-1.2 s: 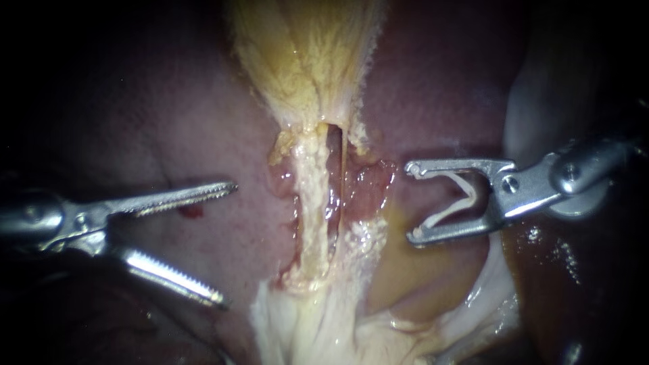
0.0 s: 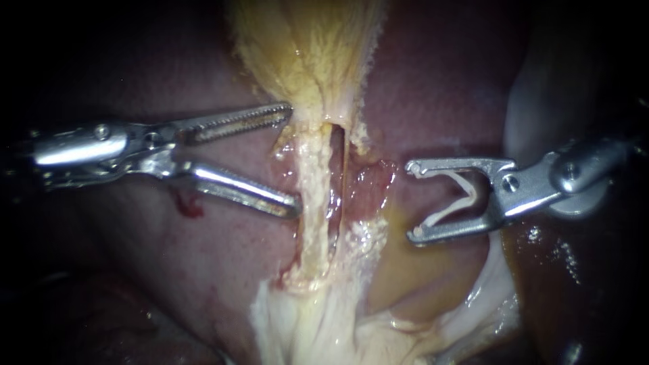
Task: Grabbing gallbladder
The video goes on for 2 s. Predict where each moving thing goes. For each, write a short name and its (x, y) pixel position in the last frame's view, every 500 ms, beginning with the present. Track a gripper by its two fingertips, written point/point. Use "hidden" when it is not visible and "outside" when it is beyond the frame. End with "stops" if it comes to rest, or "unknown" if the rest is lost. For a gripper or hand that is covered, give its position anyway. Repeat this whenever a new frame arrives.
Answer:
left gripper: (291, 109)/(299, 209) (306, 138)/(307, 167) (267, 126)/(266, 141) (214, 103)/(213, 120) (218, 101)/(217, 116)

